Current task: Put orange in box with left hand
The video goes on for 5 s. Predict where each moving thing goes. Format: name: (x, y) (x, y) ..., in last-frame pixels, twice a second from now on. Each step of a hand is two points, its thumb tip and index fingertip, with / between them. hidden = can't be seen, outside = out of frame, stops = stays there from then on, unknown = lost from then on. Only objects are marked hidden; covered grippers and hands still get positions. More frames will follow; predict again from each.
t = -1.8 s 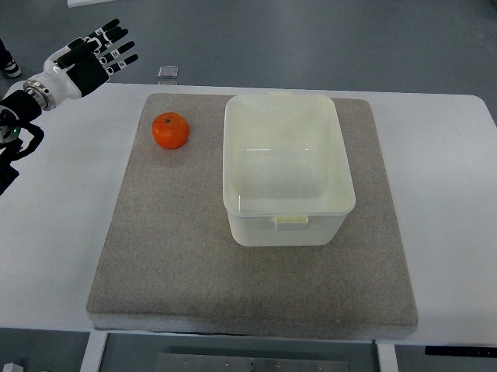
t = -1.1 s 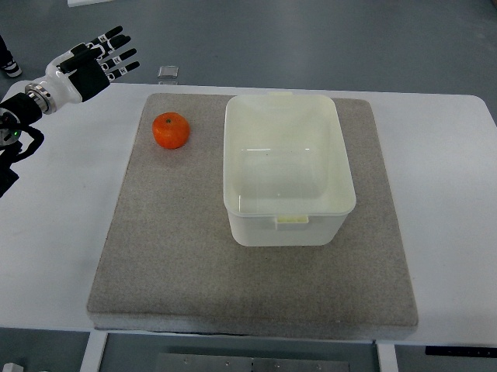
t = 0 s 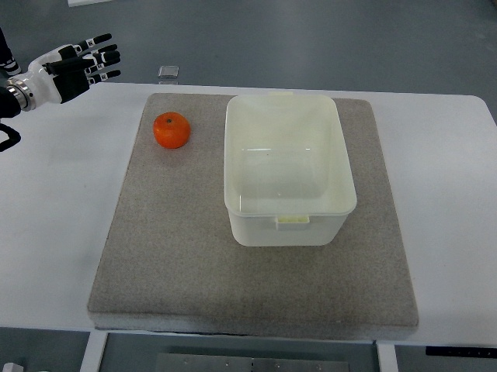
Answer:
left robot hand: (119, 56)/(110, 36) (128, 66)/(118, 34) (127, 65)/(118, 30) (136, 83)/(135, 42) (145, 102)/(151, 54) (154, 120)/(168, 66) (156, 134)/(176, 82) (163, 144)/(188, 97) (166, 149)/(192, 106) (166, 150)/(189, 114) (165, 148)/(186, 117)

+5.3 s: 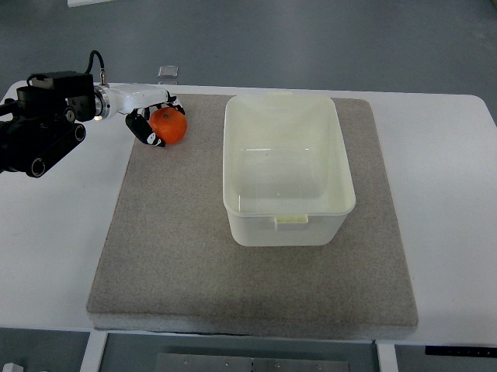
orange: (168, 126) (161, 91) (194, 97) (238, 113) (272, 133) (281, 151) (273, 175) (264, 189) stops
left robot hand: (164, 146)/(184, 113) (156, 114)/(180, 78) (186, 121)/(216, 85) (225, 138)/(263, 101) (256, 157)/(299, 123) (264, 169)/(311, 135) (263, 160)/(318, 110) (247, 91)/(265, 33) (207, 54)/(203, 0) (168, 37)/(163, 6) (148, 25)/(142, 13)

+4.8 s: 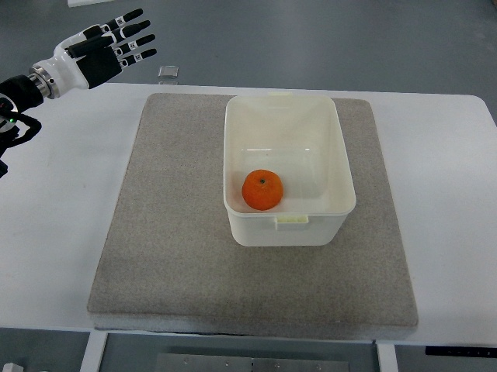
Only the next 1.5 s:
left robot hand: (148, 23)/(142, 11) (147, 28)/(142, 16) (145, 33)/(142, 21) (144, 37)/(141, 25)

